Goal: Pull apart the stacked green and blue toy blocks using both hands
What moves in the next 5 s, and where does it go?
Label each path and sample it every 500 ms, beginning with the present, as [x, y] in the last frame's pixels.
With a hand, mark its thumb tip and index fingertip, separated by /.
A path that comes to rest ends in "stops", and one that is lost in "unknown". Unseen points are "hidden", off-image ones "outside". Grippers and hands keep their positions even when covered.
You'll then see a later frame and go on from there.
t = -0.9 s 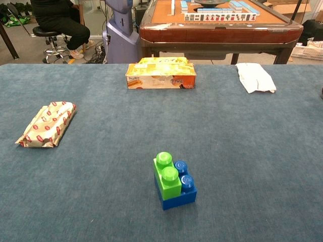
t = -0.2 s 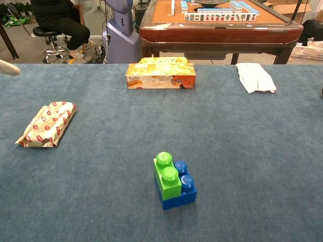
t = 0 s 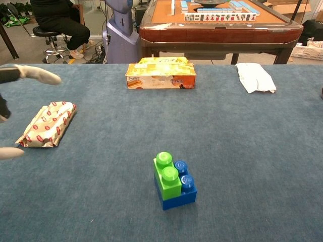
green toy block: [167, 176] [167, 176] [167, 176] [167, 176] [167, 175] [155, 161] [155, 161] [154, 162] [154, 162] [154, 127] [153, 91]
blue toy block: [175, 186] [175, 186] [175, 186] [175, 186] [175, 184] [164, 177] [164, 177] [163, 178] [164, 177] [169, 140] [172, 103]
left robot hand: [24, 152]/[61, 82] [130, 200]/[178, 122] [167, 201]/[209, 131] [176, 199]/[217, 134] [180, 189]/[211, 127] [148, 177]/[178, 123] [144, 181]/[171, 140] [145, 180]/[167, 145] [148, 180]/[166, 145] [152, 146]/[162, 108] [155, 111]/[158, 73]

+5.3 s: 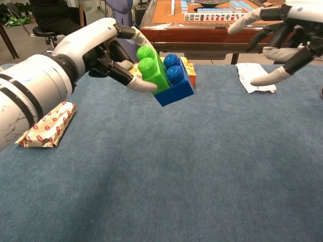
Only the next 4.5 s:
green toy block: [153, 70] [149, 71] [149, 73] [147, 75] [145, 77] [138, 91] [139, 133] [157, 171] [170, 181] [170, 181]
blue toy block: [173, 81] [169, 82] [169, 84] [166, 88] [169, 90] [188, 100] [209, 113] [210, 119] [207, 118] [207, 118]
left robot hand: [157, 88]/[155, 53] [153, 90]/[151, 54] [153, 91]/[151, 56] [151, 93]/[149, 58] [149, 94]/[146, 59] [142, 108]/[140, 74] [128, 141]/[135, 99] [94, 148]/[110, 95] [59, 130]/[74, 82] outside
right robot hand: [251, 83]/[229, 32] [205, 92]/[189, 31] [187, 100]/[177, 48] [180, 105]/[176, 71] [183, 106]/[178, 73] [204, 112]/[196, 80] [236, 121]/[218, 81] [274, 97]/[256, 54] [304, 55]/[298, 29] outside

